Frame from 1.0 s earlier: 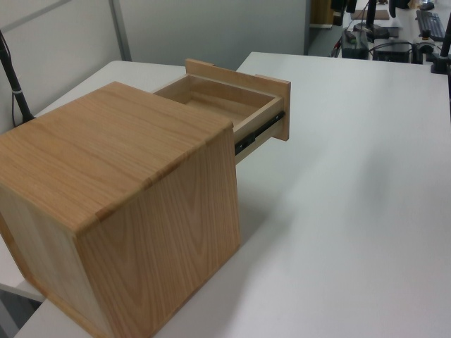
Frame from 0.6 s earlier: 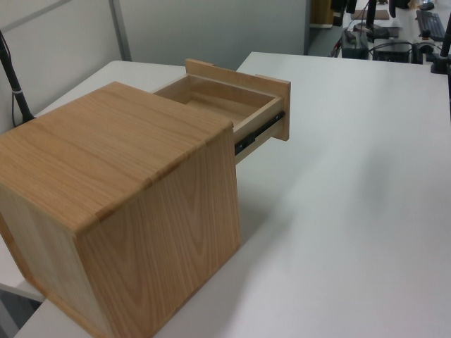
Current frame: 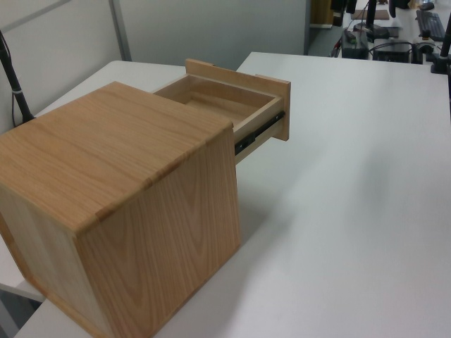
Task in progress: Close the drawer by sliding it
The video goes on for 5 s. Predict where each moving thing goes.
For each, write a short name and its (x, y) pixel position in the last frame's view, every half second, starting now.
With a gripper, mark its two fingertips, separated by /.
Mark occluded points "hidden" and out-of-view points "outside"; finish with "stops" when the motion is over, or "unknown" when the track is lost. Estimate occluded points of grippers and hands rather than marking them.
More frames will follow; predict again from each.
wooden drawer: (210, 115) (210, 115) (210, 115) (210, 115) (210, 115) (208, 116) (202, 120) (178, 134) (150, 149) hidden hidden
gripper: (350, 13)/(338, 26) (348, 15)/(339, 27) (333, 26)/(329, 39) (298, 51)/(292, 54) (257, 78)/(257, 78) (246, 87)/(246, 87) (240, 96)/(239, 96) (228, 107)/(228, 107) (209, 121)/(209, 121) (195, 128)/(195, 128) (188, 127)/(187, 127)

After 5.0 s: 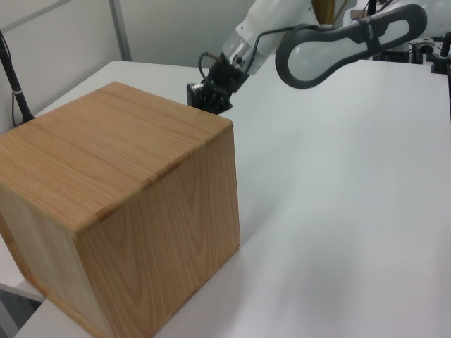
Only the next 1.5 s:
gripper: (188, 126)/(188, 126) (234, 83)/(233, 83) (311, 36)/(311, 36) (334, 37)/(334, 38)

